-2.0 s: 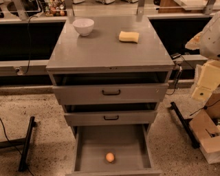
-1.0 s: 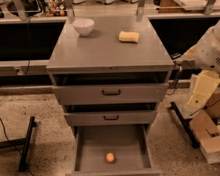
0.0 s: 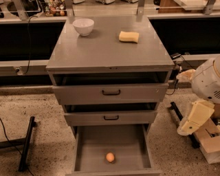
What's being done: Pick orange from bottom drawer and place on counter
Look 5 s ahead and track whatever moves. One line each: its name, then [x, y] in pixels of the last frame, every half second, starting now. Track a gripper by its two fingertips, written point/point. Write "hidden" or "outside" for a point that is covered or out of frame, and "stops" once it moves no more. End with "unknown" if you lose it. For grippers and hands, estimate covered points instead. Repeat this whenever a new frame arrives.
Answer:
robot gripper with yellow fingers: [177, 77]/[179, 132] [172, 86]/[172, 139] [167, 95]/[164, 146] [159, 104]/[155, 152] [146, 112]/[141, 157] [137, 119]/[132, 161] [134, 119]/[130, 162] [127, 125]/[122, 164] [121, 133]/[115, 168] [120, 131]/[115, 166] [121, 131]/[116, 164]

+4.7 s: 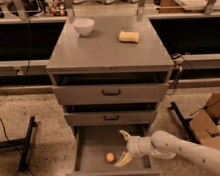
robot gripper with yellow fingers: [120, 131]/[115, 166] [121, 131]/[117, 163] [123, 132]/[119, 161] [121, 134]/[117, 161] [118, 135]/[114, 161] [116, 137]/[112, 163] [115, 140]/[111, 165] [114, 142]/[110, 167] [113, 142]/[110, 167] [110, 147]/[108, 163] [110, 146]/[108, 164]

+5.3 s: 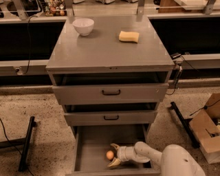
orange: [110, 155] [110, 155] [110, 155] [110, 155] [110, 153] [109, 148] [108, 144] [105, 143] [98, 138] [91, 132] [85, 123]
robot gripper with yellow fingers: [111, 144]/[108, 166] [111, 144]/[108, 167] [108, 150]/[106, 162] [107, 151]/[106, 161] [106, 148]/[106, 158] [105, 144]/[105, 154] [103, 140]/[105, 151] [100, 139]/[102, 150] [91, 135]/[95, 146] [83, 129]/[89, 141] [76, 120]/[82, 133]

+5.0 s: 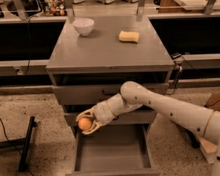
orange: [85, 123] [77, 105] [70, 89] [65, 78] [64, 77] [67, 69] [74, 60] [89, 57] [101, 52] [110, 48] [118, 48]
robot gripper with yellow fingers: [76, 120]/[82, 133] [69, 101]/[74, 115] [62, 85]/[68, 98] [58, 74]/[64, 87] [57, 73]/[62, 87] [60, 65]/[64, 78] [69, 55]/[70, 69] [85, 52]/[83, 65] [97, 47]/[94, 58] [107, 44]/[103, 53] [115, 45]/[111, 53]

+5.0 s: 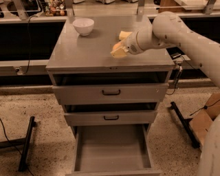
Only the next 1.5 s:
orange: [118, 48] [121, 52] [120, 53] [115, 50]
robot gripper with yellow fingers: [115, 45]/[111, 53] [118, 48]/[114, 57] [117, 49]/[113, 58] [112, 47]/[108, 55]

